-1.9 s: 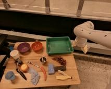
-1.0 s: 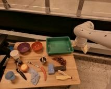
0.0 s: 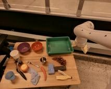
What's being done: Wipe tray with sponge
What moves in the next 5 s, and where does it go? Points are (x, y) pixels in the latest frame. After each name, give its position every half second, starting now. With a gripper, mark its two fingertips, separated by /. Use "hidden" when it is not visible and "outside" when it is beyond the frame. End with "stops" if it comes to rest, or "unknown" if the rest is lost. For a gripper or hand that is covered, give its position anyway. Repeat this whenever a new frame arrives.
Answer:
robot's right gripper: (74, 46)/(87, 52) (74, 46)/(87, 52) (72, 47)/(85, 53) (62, 52)/(75, 56) (61, 52)/(74, 57) (57, 53)/(69, 55) (53, 55)/(66, 55) (51, 56)/(63, 56) (47, 58)/(59, 58) (47, 59)/(58, 59) (48, 61)/(59, 61)

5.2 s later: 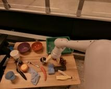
blue sponge: (51, 69) (51, 69) (51, 70) (50, 70) (50, 67) (52, 62) (57, 54) (58, 52) (59, 47) (60, 42) (59, 43)
robot's right gripper: (48, 61)/(58, 62) (48, 62)/(58, 63) (48, 64)/(55, 65) (51, 65)/(52, 65) (51, 64)/(52, 64) (55, 58)/(56, 58) (62, 49)/(62, 49) (62, 48)/(62, 49) (63, 44)/(63, 44) (64, 38)/(65, 38) (64, 39)/(65, 39)

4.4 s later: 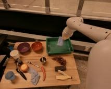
blue sponge: (60, 41) (59, 43) (58, 45) (56, 46) (54, 48) (55, 49) (56, 47) (53, 48) (52, 48) (54, 45) (53, 45)
robot's right gripper: (64, 38)/(65, 38) (65, 38)/(65, 39) (62, 41)/(63, 41) (60, 43)/(61, 43) (58, 45)/(58, 45) (59, 46)/(59, 47) (60, 43)/(60, 43) (56, 44)/(56, 44) (55, 45)/(56, 45) (59, 42)/(59, 42) (57, 42)/(58, 42)

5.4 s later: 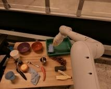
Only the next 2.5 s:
blue sponge: (51, 48) (55, 47) (56, 45) (53, 46) (53, 49) (58, 46)
robot's right gripper: (54, 45)/(55, 45) (57, 45)/(58, 45) (60, 41)/(61, 42) (57, 43)/(57, 43) (57, 45)/(57, 46) (61, 42)/(62, 43)

